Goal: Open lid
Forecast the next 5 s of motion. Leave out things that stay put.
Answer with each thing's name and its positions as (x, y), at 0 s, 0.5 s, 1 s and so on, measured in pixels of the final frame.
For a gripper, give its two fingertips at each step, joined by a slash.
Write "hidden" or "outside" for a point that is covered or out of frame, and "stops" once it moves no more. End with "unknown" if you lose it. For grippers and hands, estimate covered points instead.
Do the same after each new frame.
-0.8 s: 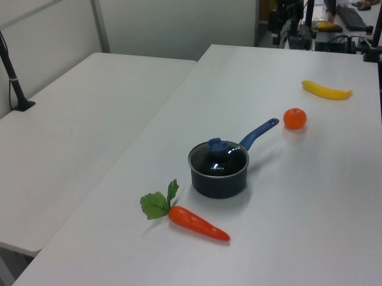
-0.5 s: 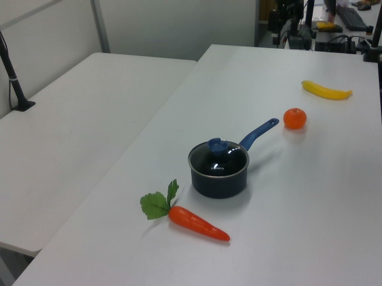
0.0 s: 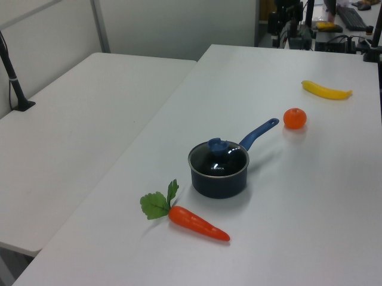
glass pot lid with blue knob: (218, 158) (218, 158) (218, 158) (218, 158) (218, 158) (218, 158) (218, 158) (219, 157) (218, 149) (221, 124) (237, 99)
gripper: (293, 38)/(277, 47) (278, 55)/(263, 64) (253, 75)/(239, 82) (231, 111)/(215, 120) (228, 132)/(214, 143) (226, 137)/(213, 149) (223, 140)/(210, 150) (221, 142)/(211, 150) (219, 138)/(209, 146) (224, 109)/(213, 115) (239, 81)/(229, 85)

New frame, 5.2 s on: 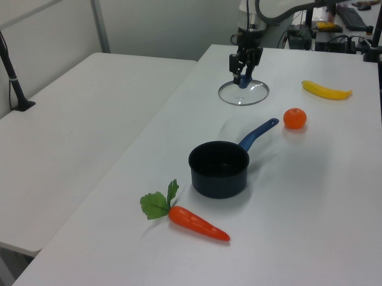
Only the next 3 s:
glass pot lid with blue knob: (244, 91) (244, 99) (244, 108) (243, 114) stops
gripper: (247, 79)/(236, 83) (248, 89)/(237, 93) (247, 100)/(237, 105) (247, 102)/(237, 106) (247, 106)/(236, 111) (248, 89)/(232, 95) (272, 59)/(256, 66)

